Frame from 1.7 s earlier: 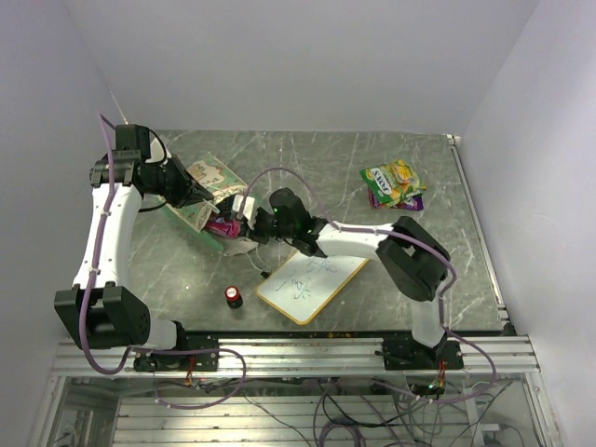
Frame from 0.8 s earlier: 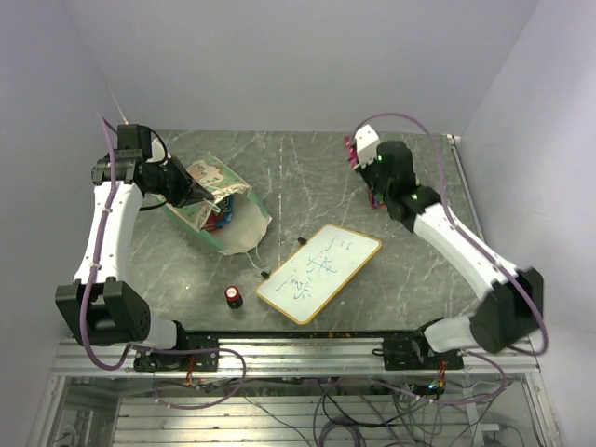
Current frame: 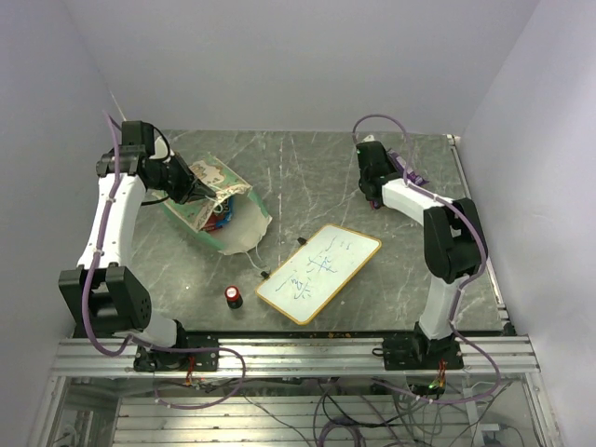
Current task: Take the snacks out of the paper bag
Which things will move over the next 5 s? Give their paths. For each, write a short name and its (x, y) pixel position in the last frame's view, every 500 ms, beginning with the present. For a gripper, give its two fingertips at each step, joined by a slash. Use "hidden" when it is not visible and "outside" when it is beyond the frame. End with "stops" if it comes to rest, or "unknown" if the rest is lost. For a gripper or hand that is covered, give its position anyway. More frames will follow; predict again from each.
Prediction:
green paper bag: (216, 206) (217, 206) (217, 207) (213, 204) (210, 202) (210, 200) (210, 199) (209, 197) stops
blue M&M's packet: (222, 213) (222, 214) (222, 215) (221, 212) hidden hidden hidden hidden (227, 224) stops
robot's right gripper: (401, 177)/(404, 175) (387, 185)/(404, 177) (327, 180)/(350, 169) (234, 227)/(241, 211) (202, 206)/(213, 192) (195, 205)/(213, 184) (188, 200)/(205, 179) (197, 191)/(199, 189) (208, 197)/(209, 195) (216, 201)/(220, 195) (205, 202)/(222, 182)

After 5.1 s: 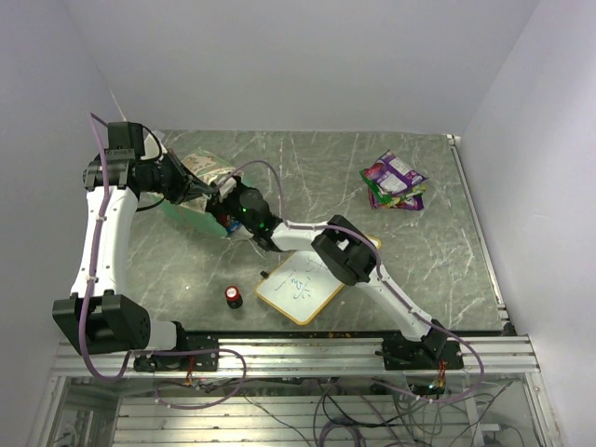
green paper bag: (207, 194) (205, 192) (201, 191) (196, 188) (194, 191) (197, 195) (205, 201) stops
teal snack pouch: hidden hidden hidden (193, 179) (197, 183) (224, 194) (287, 175) (312, 173) (318, 181) (321, 185) (322, 185)
blue M&M's packet: (231, 223) (226, 223) (221, 220) (213, 211) (210, 209) (206, 214) (210, 217) (210, 218) (211, 219) (216, 217) (218, 216)
small red snack packet: (219, 218) (217, 216) (208, 213) (200, 204) (195, 204) (190, 208) (194, 212) (195, 213) (197, 215) (201, 213) (203, 211)
robot's left gripper: (212, 190)/(212, 190) (213, 194)/(213, 194) (207, 180)/(207, 180) (190, 164)/(190, 164) (189, 159)/(189, 159) (191, 169)/(191, 169) (199, 184)/(199, 184) (202, 179)/(202, 179) (215, 181)/(215, 181) stops
robot's right gripper: (202, 198)/(222, 179) (204, 190)/(211, 185) (204, 186)/(206, 185) (202, 173)/(203, 171) (209, 176)/(210, 174) (236, 193)/(237, 191) (296, 183)/(298, 182) (321, 167)/(323, 167) (330, 174)/(336, 175) (332, 177)/(351, 177) (254, 233)/(263, 214)

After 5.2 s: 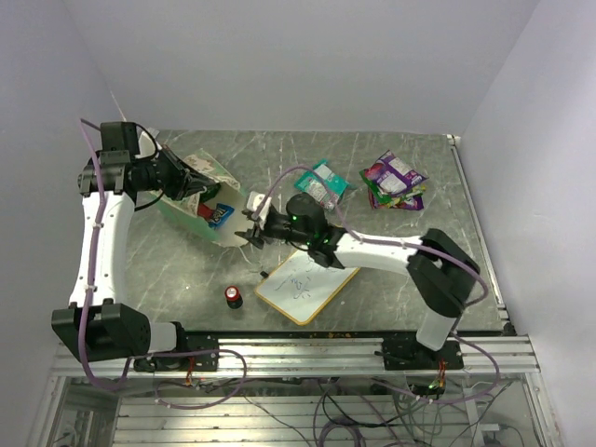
green paper bag: (208, 199) (210, 204) (211, 206) (211, 207) (208, 209) (204, 209) (201, 211) (202, 211) (207, 214) (212, 219) (216, 221)
blue M&M's packet: (218, 216) (218, 222) (218, 228) (221, 230) hidden hidden (228, 224) (225, 221) (225, 232) (224, 243) (226, 244)
small red snack packet: (203, 211) (202, 216) hidden hidden hidden hidden hidden hidden (212, 231) (210, 243) (212, 246)
green snack bag: (206, 192) hidden hidden hidden hidden hidden hidden (204, 205) (205, 205) hidden hidden
robot's left gripper: (215, 182)/(215, 182) (216, 194)/(216, 194) (223, 200)/(223, 200) (223, 191)/(223, 191) (226, 186)/(226, 186) (226, 189)/(226, 189) (217, 184)/(217, 184) (206, 189)/(206, 189) (225, 211)/(225, 211) (220, 232)/(220, 232) (221, 233)/(221, 233)
robot's right gripper: (235, 232)/(241, 213) (218, 229)/(220, 210) (204, 208)/(211, 195) (199, 203)/(209, 188) (189, 202)/(202, 182) (189, 193)/(192, 188) (199, 191)/(199, 190) (214, 198)/(214, 197) (213, 238)/(214, 223) (224, 254)/(223, 230) (215, 252)/(212, 228)

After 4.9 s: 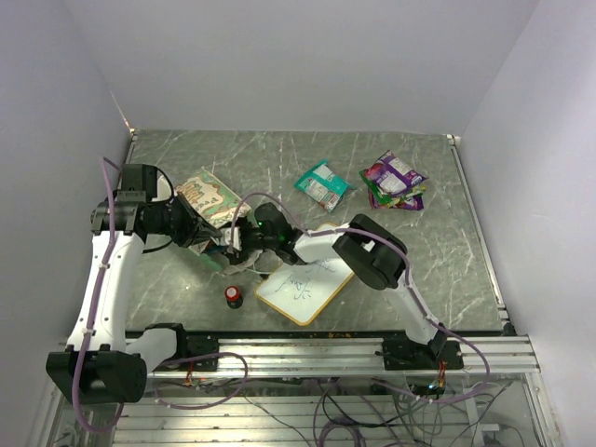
green paper bag: (216, 221) (215, 221) (213, 221) (226, 222) (229, 222) (232, 222) (231, 220) (230, 216) (215, 202) (204, 200) (217, 208)
blue M&M's packet: (226, 244) hidden (237, 231) (255, 229) (262, 217) (305, 168) hidden (396, 177) (394, 176) hidden (393, 173)
small red snack packet: (212, 246) hidden (213, 248) (230, 240) (232, 239) (233, 239) (233, 239) (232, 237) (228, 227) hidden (233, 215)
green snack bag: hidden hidden hidden (234, 217) (232, 215) (232, 215) (231, 213) (230, 207) (219, 200) hidden hidden
robot's left gripper: (221, 233)/(221, 233) (221, 224)/(221, 224) (220, 213)/(220, 213) (222, 200)/(222, 200) (223, 193)/(223, 193) (222, 189)/(222, 189) (229, 202)/(229, 202) (224, 184)/(224, 184) (188, 138)/(188, 138) (221, 163)/(221, 163) (247, 199)/(247, 199)
robot's right gripper: (220, 253)/(218, 229) (211, 249)/(209, 242) (228, 241)/(228, 239) (254, 236)/(254, 233) (252, 229)/(252, 227) (315, 156)/(317, 154) (394, 141)/(396, 141) (389, 160)/(404, 162) (360, 143)/(396, 142) (321, 182)/(353, 176) (304, 219)/(326, 209)

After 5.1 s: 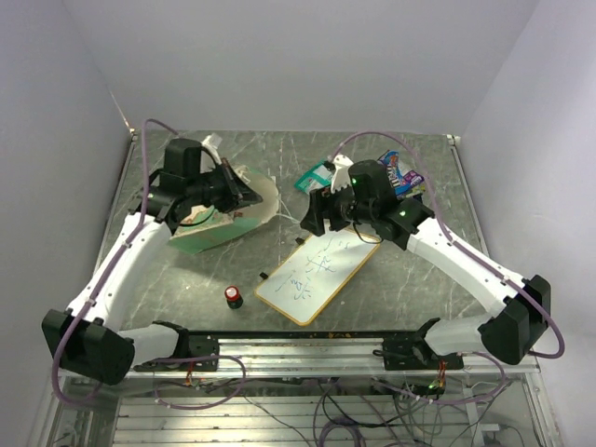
green paper bag: (222, 210) (228, 218) (228, 222) (229, 222) (230, 222) (229, 221) (224, 224) (219, 232) (221, 226) (222, 220) (223, 220)
small red snack packet: (233, 215) (237, 233) (227, 239) (225, 242) (230, 244) (233, 245) (232, 246) hidden hidden (225, 227) (234, 230)
robot's left gripper: (262, 199)/(262, 199) (247, 221)/(247, 221) (228, 234)/(228, 234) (228, 222)/(228, 222) (240, 232)/(240, 232) (236, 239)/(236, 239) (244, 194)/(244, 194) (252, 196)/(252, 196) (245, 208)/(245, 208) (228, 213)/(228, 213) (230, 215)/(230, 215)
robot's right gripper: (301, 224)/(321, 215) (289, 242)/(296, 232) (248, 241)/(250, 233) (218, 252)/(223, 238) (231, 243)/(236, 218) (225, 249)/(225, 218) (233, 270)/(231, 241) (225, 263)/(223, 234) (221, 238)/(221, 234) (232, 230)/(233, 229) (241, 238)/(241, 236)

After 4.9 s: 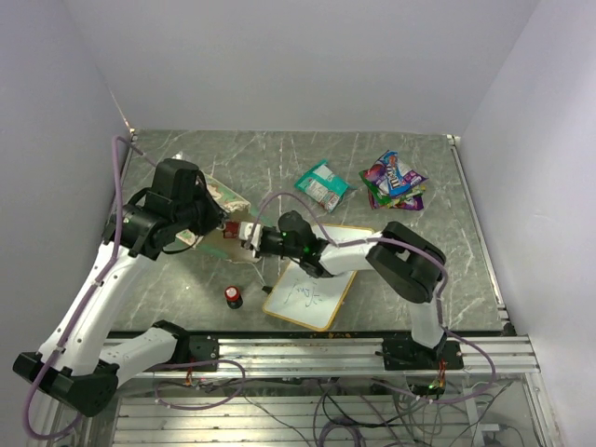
green paper bag: (223, 220) (223, 220) (224, 220) (224, 221) (224, 221) (223, 221) (216, 221) (210, 223) (208, 223) (205, 221) (203, 219)
small red snack packet: (232, 229) (250, 235) (299, 211) hidden hidden (405, 246) stops
robot's left gripper: (229, 215)/(229, 215) (233, 210)/(233, 210) (233, 213)/(233, 213) (240, 210)/(240, 210) (245, 213)/(245, 213) (240, 211)/(240, 211) (238, 200)/(238, 200) (239, 194)/(239, 194) (247, 197)/(247, 197) (250, 197)/(250, 197) (242, 201)/(242, 201)
robot's right gripper: (240, 239)/(240, 237) (263, 238)/(264, 237) (329, 205)/(330, 204) (402, 208)/(403, 207) (390, 238)/(399, 233) (301, 225)/(310, 209) (236, 239)/(240, 229) (214, 236)/(219, 222) (200, 231)/(209, 208) (185, 225)/(196, 201) (192, 210)/(192, 209)

